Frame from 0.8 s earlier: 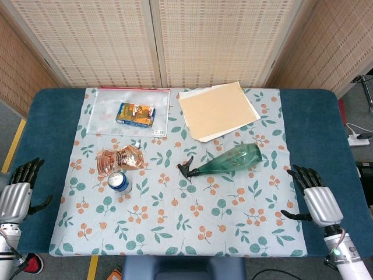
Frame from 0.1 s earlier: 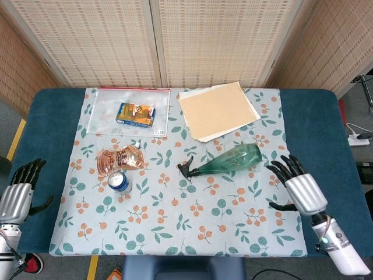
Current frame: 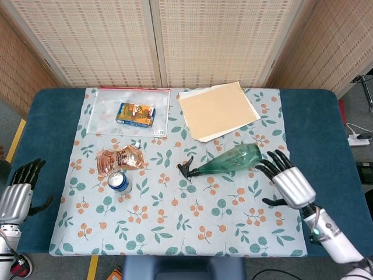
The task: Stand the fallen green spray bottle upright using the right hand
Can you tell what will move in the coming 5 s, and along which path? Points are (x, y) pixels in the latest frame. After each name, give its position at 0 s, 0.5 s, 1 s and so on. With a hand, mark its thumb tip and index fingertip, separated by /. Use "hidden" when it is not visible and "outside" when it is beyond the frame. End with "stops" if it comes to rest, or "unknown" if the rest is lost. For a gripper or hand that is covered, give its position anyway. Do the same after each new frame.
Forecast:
green spray bottle: (227, 161) (227, 161) (227, 161) (227, 161) (227, 162) (224, 163) (205, 152) (212, 149) (212, 153) (213, 156) (211, 158)
right robot hand: (262, 199)/(255, 167) (239, 187)/(227, 161) (221, 179)/(206, 157) (214, 178)/(200, 156) (213, 178)/(201, 157) (209, 176)/(198, 157) (191, 163)/(194, 143) (207, 155)/(219, 139) (208, 157)/(223, 137) (207, 160)/(221, 139) (206, 162)/(222, 140)

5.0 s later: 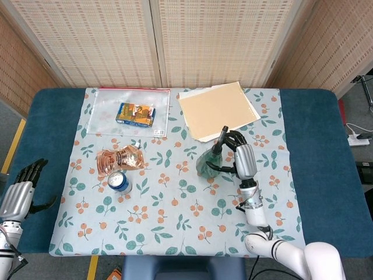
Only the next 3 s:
right robot hand: (206, 162)/(222, 140) (209, 161)/(224, 141) (208, 163)/(223, 137) (209, 166)/(222, 135) (222, 177)/(228, 139) (261, 189)/(261, 149) (289, 194)/(294, 152)

